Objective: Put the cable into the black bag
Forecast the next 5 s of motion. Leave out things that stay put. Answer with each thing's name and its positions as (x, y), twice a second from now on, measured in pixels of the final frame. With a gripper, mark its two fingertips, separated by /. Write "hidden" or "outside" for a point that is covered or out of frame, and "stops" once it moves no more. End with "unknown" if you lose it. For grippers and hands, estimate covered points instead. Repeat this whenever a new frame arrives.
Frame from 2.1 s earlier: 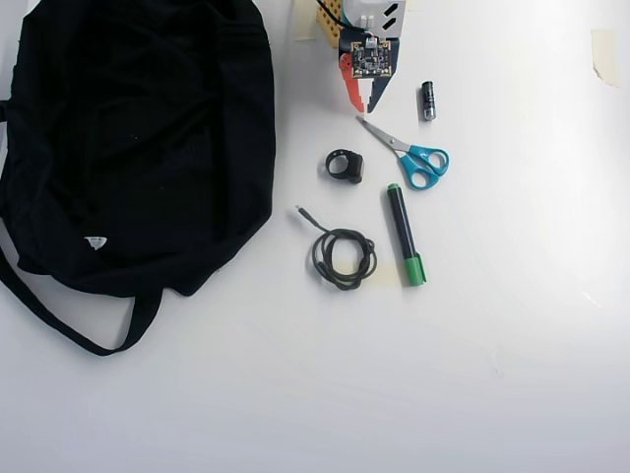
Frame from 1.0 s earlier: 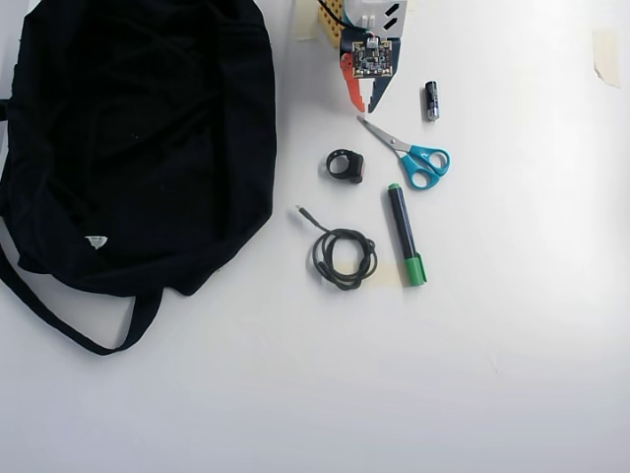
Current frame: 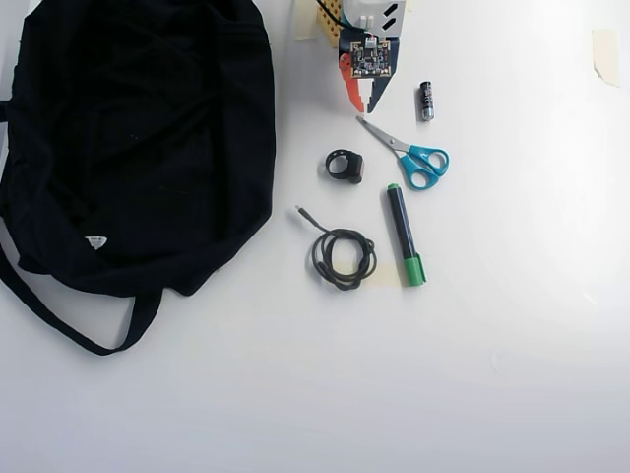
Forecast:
gripper: (367, 110)/(367, 110) (367, 110)/(367, 110) (367, 110)/(367, 110) (367, 110)/(367, 110) (367, 110)/(367, 110) (367, 110)/(367, 110) (367, 110)/(367, 110) (367, 110)/(367, 110) (367, 110)/(367, 110) (369, 118)/(368, 118) (378, 127)/(378, 127)

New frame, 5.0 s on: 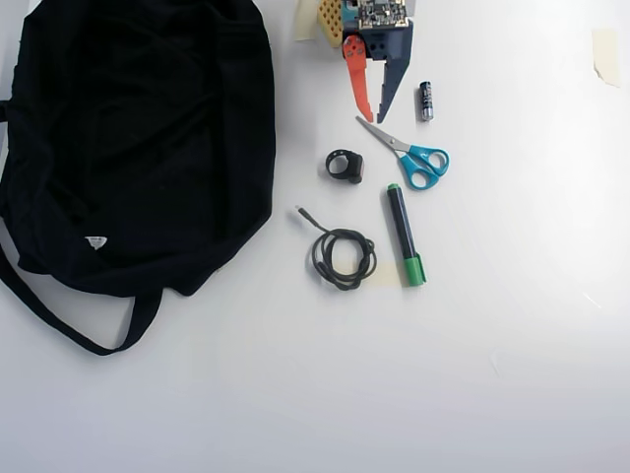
gripper: (378, 127)/(378, 127) (394, 158)/(393, 158) (408, 187)/(408, 187) (403, 216)/(403, 216) (374, 229)/(374, 229) (368, 228)/(368, 228) (368, 228)/(368, 228) (368, 228)/(368, 228) (367, 229)/(367, 229) (378, 233)/(378, 233) (384, 233)/(383, 233)

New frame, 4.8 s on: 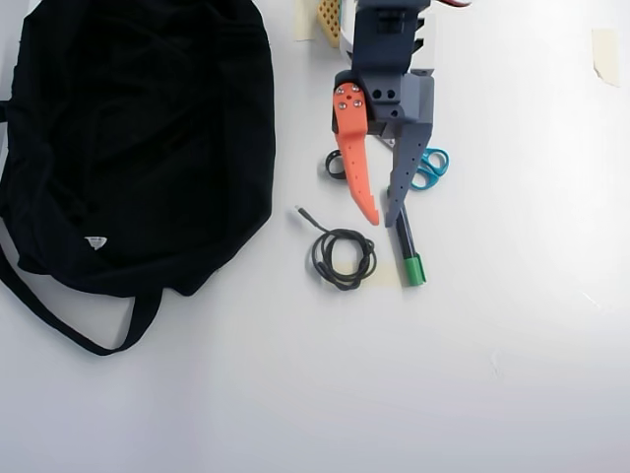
gripper: (384, 233)/(383, 233) (383, 234)/(383, 234) (360, 230)/(360, 230) (372, 204)/(372, 204) (367, 216)/(345, 223) (363, 227)/(337, 237) (357, 244)/(332, 254) (350, 247)/(325, 256) (345, 259)/(321, 268) stops

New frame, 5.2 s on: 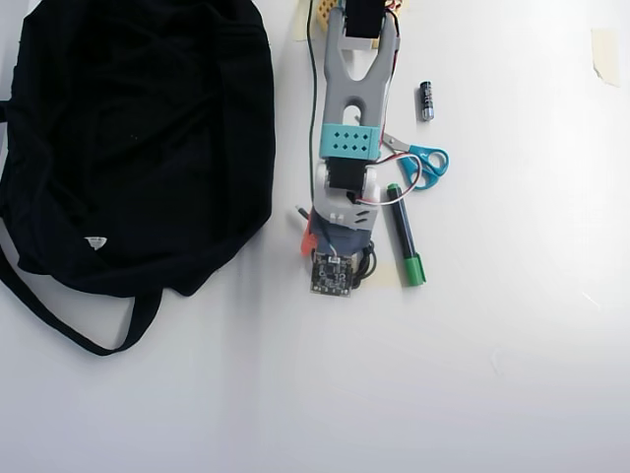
coiled black cable: (342, 255) (360, 262) (354, 256) (348, 245) (348, 221) (326, 186) (304, 152) (258, 111) (170, 72) (177, 76) (175, 85)
gripper: (343, 264)/(325, 271) (342, 264)/(341, 264) (336, 256)/(336, 256) (337, 241)/(337, 241) (347, 214)/(347, 214) (345, 182)/(345, 182) (304, 146)/(304, 146) (251, 108)/(250, 108) (143, 47)/(143, 47) (163, 65)/(149, 49) (262, 100)/(262, 100)

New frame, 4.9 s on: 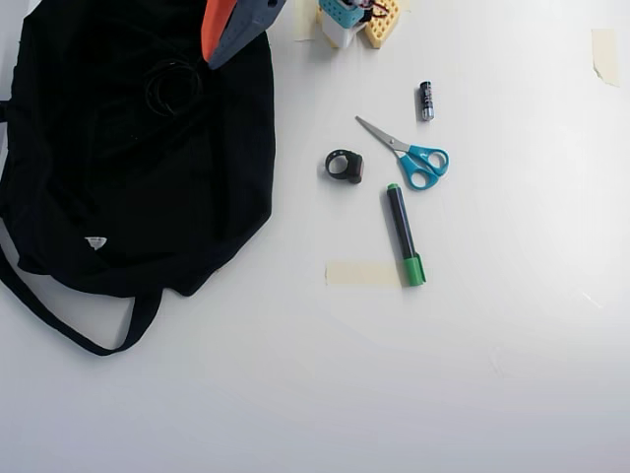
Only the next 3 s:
gripper: (209, 77)/(209, 77) (351, 125)/(351, 125) (368, 130)/(368, 130) (365, 127)/(365, 127) (364, 113)/(364, 113) stops

